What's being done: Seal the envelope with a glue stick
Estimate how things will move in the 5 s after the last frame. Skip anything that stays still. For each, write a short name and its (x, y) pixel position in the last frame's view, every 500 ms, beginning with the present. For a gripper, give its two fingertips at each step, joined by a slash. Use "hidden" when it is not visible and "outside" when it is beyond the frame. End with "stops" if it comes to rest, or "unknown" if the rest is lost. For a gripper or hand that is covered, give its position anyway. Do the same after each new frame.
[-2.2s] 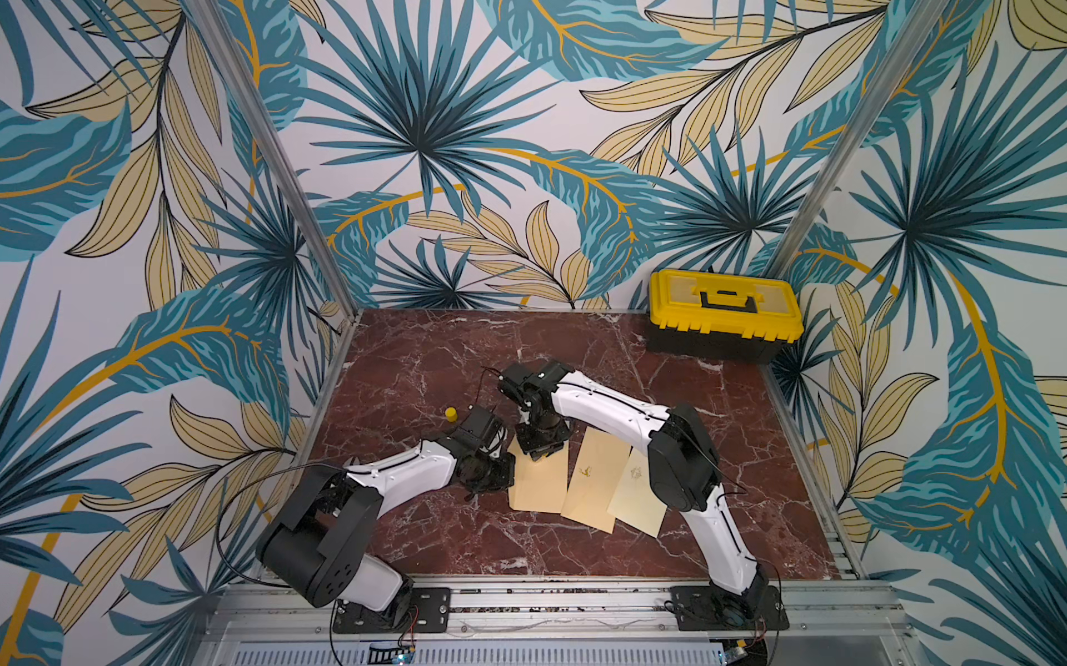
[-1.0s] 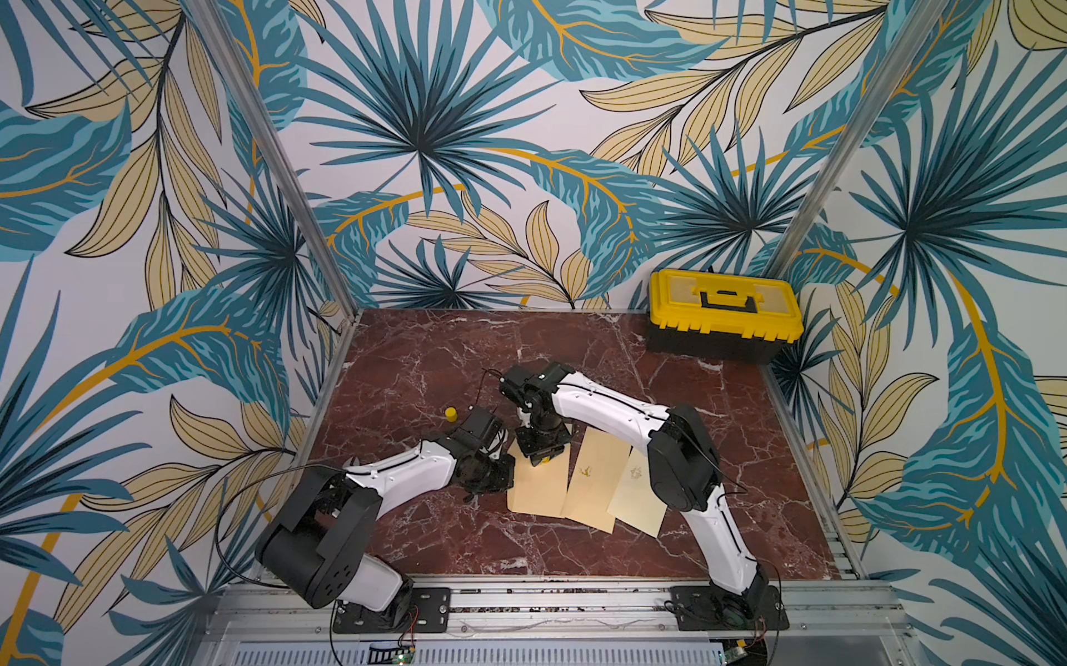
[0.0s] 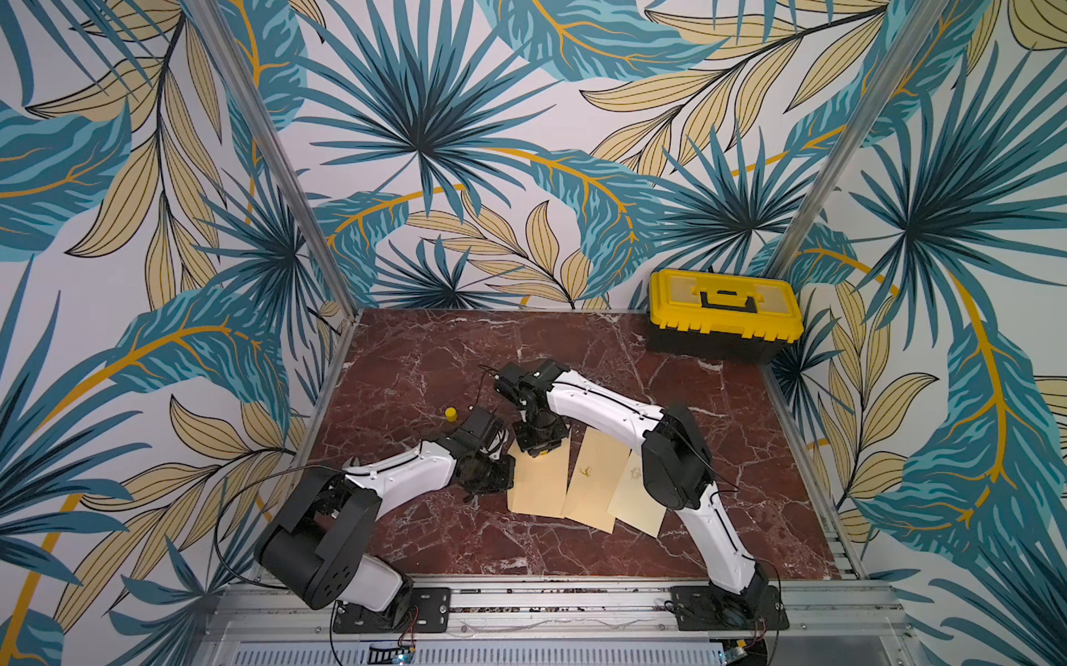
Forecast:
yellow glue stick: (535, 446) (534, 447) (535, 449) (539, 453) (538, 456) (533, 445) (543, 442) (558, 430) (570, 422) stops
robot's left gripper: (512, 485)/(512, 485) (511, 486)/(512, 486) (511, 485)/(512, 485) (510, 487)/(510, 487) (510, 487)/(510, 487) (509, 486)/(509, 486) (504, 486)/(504, 486) (489, 462)/(504, 461) (491, 457)/(498, 457) (513, 468)/(518, 467) (516, 465)/(520, 465)
robot's right gripper: (534, 455)/(543, 451) (536, 468)/(546, 465) (532, 454)/(542, 450) (534, 465)/(544, 462) (534, 465)/(543, 461) (532, 451)/(542, 448) (536, 461)/(546, 459) (547, 428)/(557, 427) (555, 431)/(566, 430) stops

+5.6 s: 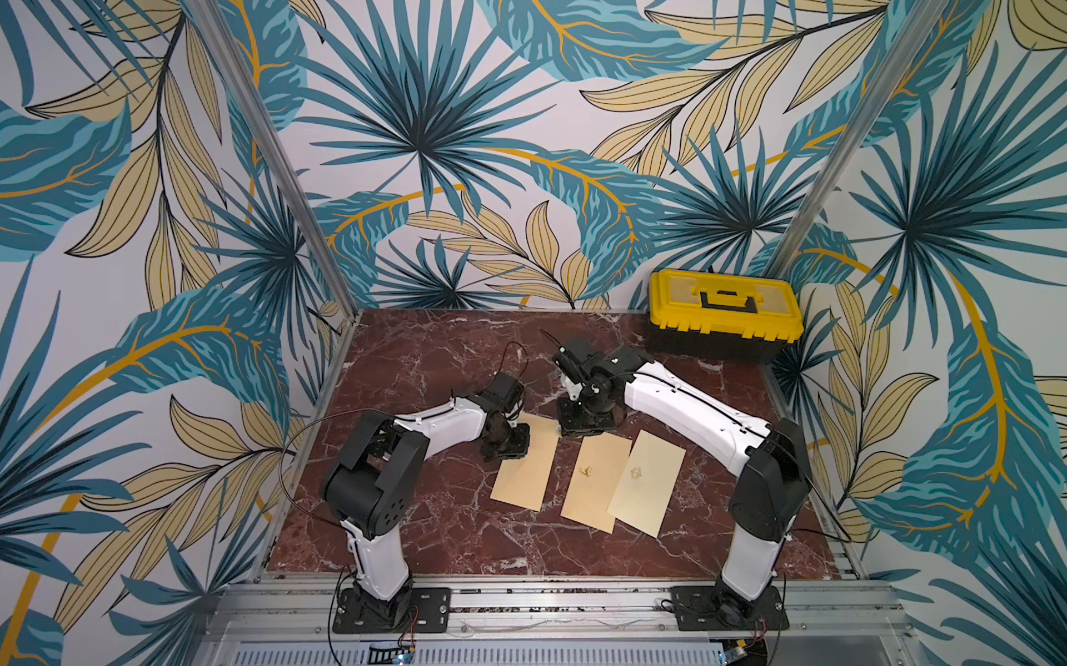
robot's left gripper: (521, 456)/(524, 455) (520, 450)/(523, 450) (524, 447)/(527, 447) (522, 448)/(525, 448) (528, 457)/(531, 457) (528, 455)/(531, 455) (525, 454)/(529, 454) (524, 459)/(528, 459) (522, 428)/(526, 428) (459, 408)/(469, 406) (439, 401)/(452, 399)

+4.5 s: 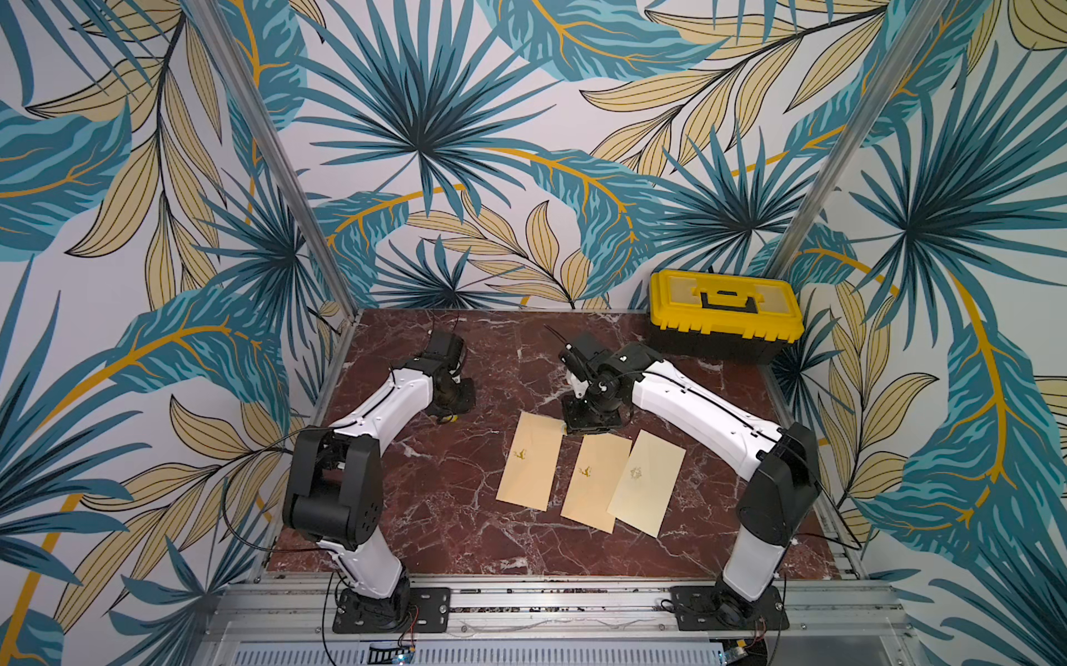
yellow glue stick: (585, 425) (586, 425) (587, 425) (589, 425) (587, 414) (586, 404) (584, 392) (579, 369) (574, 346) (561, 328) (553, 328)
yellow glue cap: (450, 415) (450, 415) (450, 415) (450, 415) (461, 401) (473, 387) (484, 371) (496, 346) (507, 321) (513, 314) (514, 315)
robot's left gripper: (459, 408)/(469, 406) (439, 401)/(452, 399) (442, 409)/(455, 406) (446, 411)/(459, 409) (445, 413)/(458, 411) (448, 411)/(457, 410) (485, 357)/(493, 355) (510, 305)/(512, 307) stops
robot's right gripper: (569, 432)/(579, 431) (571, 431)/(581, 430) (572, 432)/(583, 431) (572, 432)/(583, 431) (572, 433)/(583, 432) (573, 432)/(584, 432) (580, 393)/(590, 392) (582, 365)/(590, 362) (575, 348)/(581, 339) (559, 335)/(563, 326) (549, 337)/(553, 327)

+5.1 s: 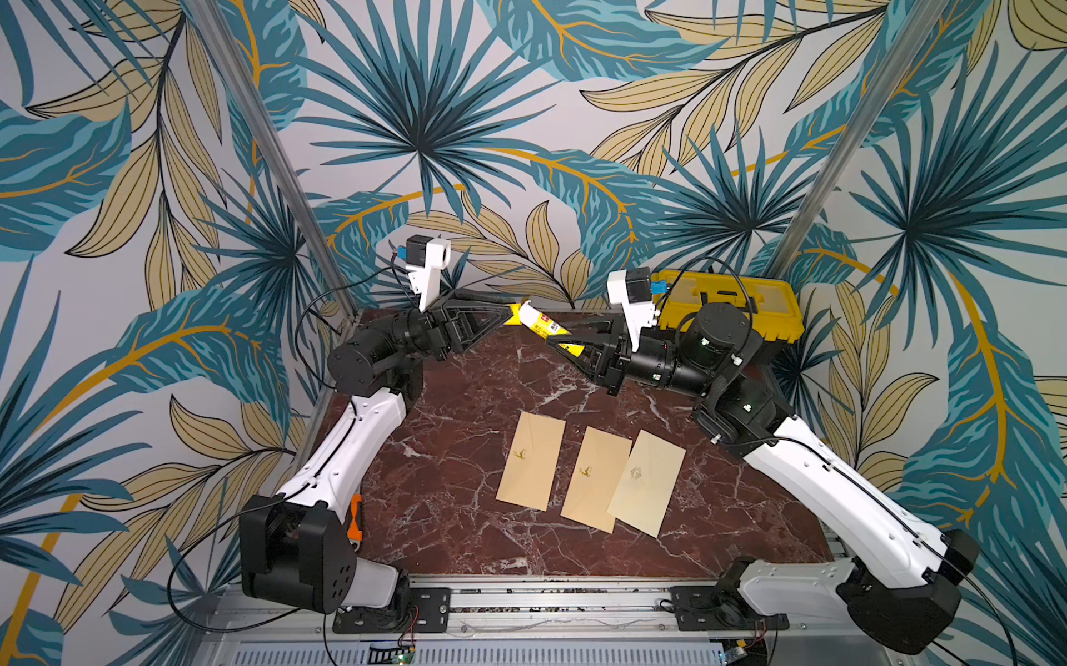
yellow glue stick: (552, 330) (554, 333) (561, 342) (565, 346) (567, 347) (566, 345) (566, 341) (568, 335) (570, 332) (560, 342) (582, 354)
yellow glue cap: (514, 315) (515, 316) (521, 328) (526, 334) (529, 336) (531, 336) (533, 333) (537, 326) (541, 321) (532, 330) (557, 341)
robot's left gripper: (514, 305)/(510, 311) (516, 306)/(512, 313) (523, 316)/(519, 323) (530, 324)/(526, 332) (533, 325)/(528, 332) (534, 325)/(529, 331) (540, 323)/(536, 330) (542, 316)/(538, 322) (546, 311)/(542, 317) (547, 311)/(543, 318) (503, 303)/(501, 314)
robot's right gripper: (548, 338)/(552, 329) (550, 342)/(553, 332) (557, 352)/(560, 341) (564, 359)/(567, 347) (565, 358)/(569, 346) (562, 355)/(566, 344) (560, 352)/(564, 341) (557, 343)/(562, 333) (557, 340)/(562, 330) (560, 341)/(565, 332) (577, 362)/(584, 353)

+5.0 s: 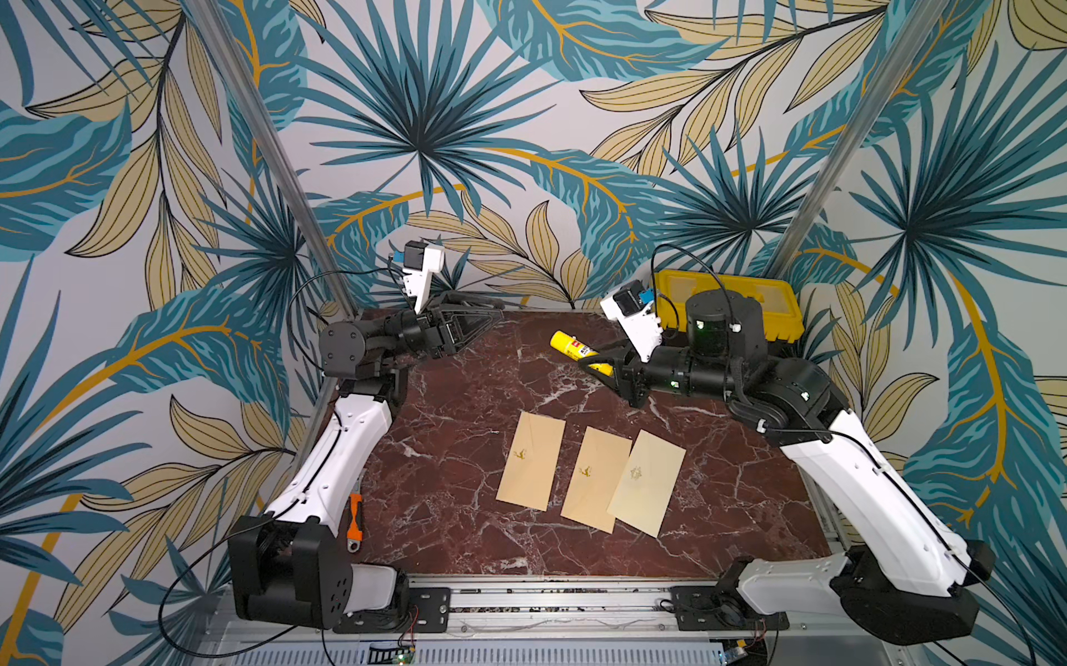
yellow glue stick: (585, 355) (620, 368) (665, 402) (682, 430) (692, 455) (694, 468) stops
yellow glue cap: (560, 341) (590, 346) hidden hidden (690, 480) stops
robot's left gripper: (501, 303)/(499, 314) (483, 312)/(488, 316) (464, 337)/(478, 340) (461, 347)/(477, 350) (461, 348)/(476, 351) (459, 348)/(475, 350) (459, 349)/(474, 351) (457, 349)/(472, 350) (432, 356)/(463, 350) (392, 402)/(433, 393) (389, 398)/(431, 394)
robot's right gripper: (579, 361)/(587, 353) (610, 369)/(621, 366) (654, 401)/(664, 401) (686, 433)/(697, 436) (690, 458)/(701, 461) (686, 477)/(697, 481) (684, 476)/(700, 482) (684, 481)/(701, 488) (694, 435)/(730, 449) (701, 405)/(746, 417) (693, 400)/(736, 408)

